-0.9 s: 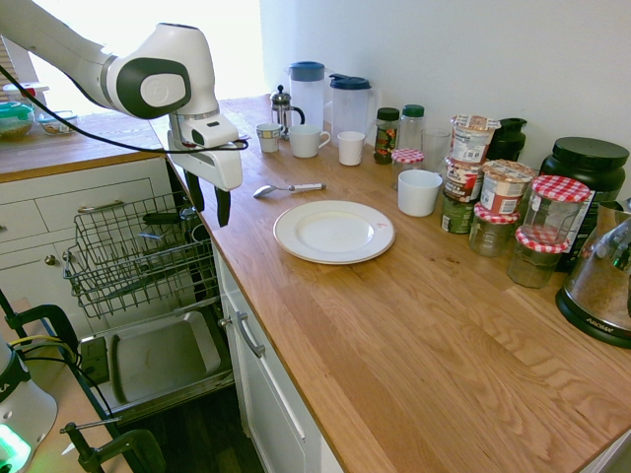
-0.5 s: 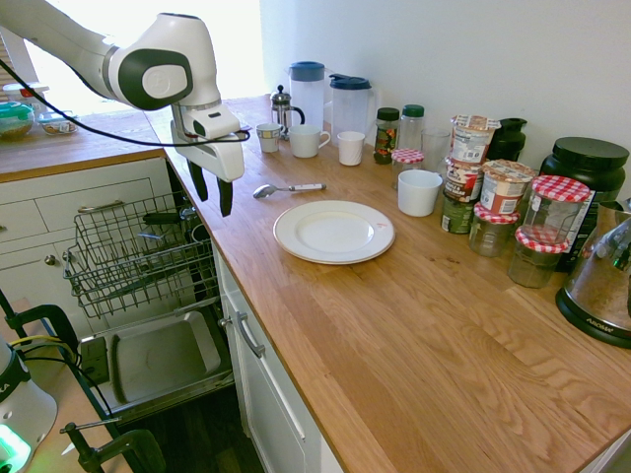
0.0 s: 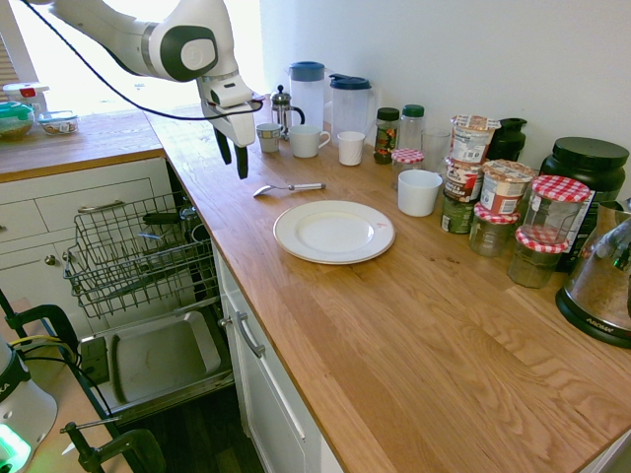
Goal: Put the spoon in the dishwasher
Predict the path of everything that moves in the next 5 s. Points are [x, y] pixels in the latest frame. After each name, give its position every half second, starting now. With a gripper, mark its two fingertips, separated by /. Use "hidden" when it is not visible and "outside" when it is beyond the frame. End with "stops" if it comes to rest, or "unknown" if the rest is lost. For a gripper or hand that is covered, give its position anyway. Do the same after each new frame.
metal spoon with white handle: [289, 189] [289, 189] [289, 189] [289, 189] [289, 189] [289, 190] [291, 188] [274, 173] [218, 162] [176, 166] [166, 184]
robot gripper: [228, 164]/[244, 177] [246, 171]/[259, 185] [265, 178]/[274, 192] [282, 185]/[288, 200] [283, 188]/[288, 201] [284, 192]/[287, 198] [286, 190]/[288, 194] [269, 175]/[271, 179] [213, 164]/[215, 168] [170, 168]/[173, 172] [160, 186]/[162, 190]

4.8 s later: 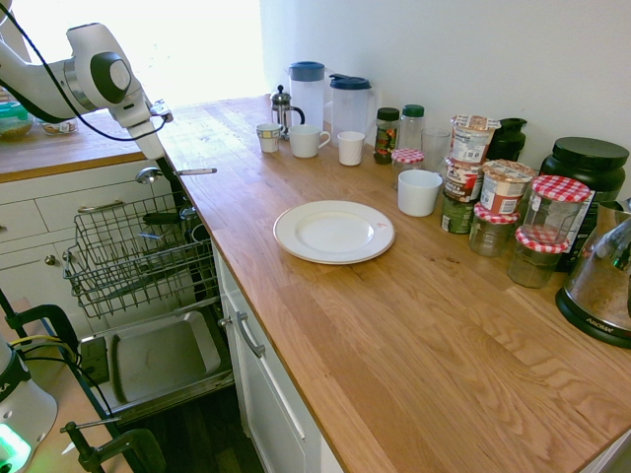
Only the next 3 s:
metal spoon with white handle: [175, 173] [151, 201] [126, 228] [132, 243] [138, 259] [142, 270] [142, 272]
robot gripper: [170, 175]/[173, 179] [144, 203]/[147, 207] [119, 231]/[122, 235] [124, 246]/[127, 250] [130, 261]/[133, 265] [132, 269]/[136, 277] [130, 264]/[136, 281]

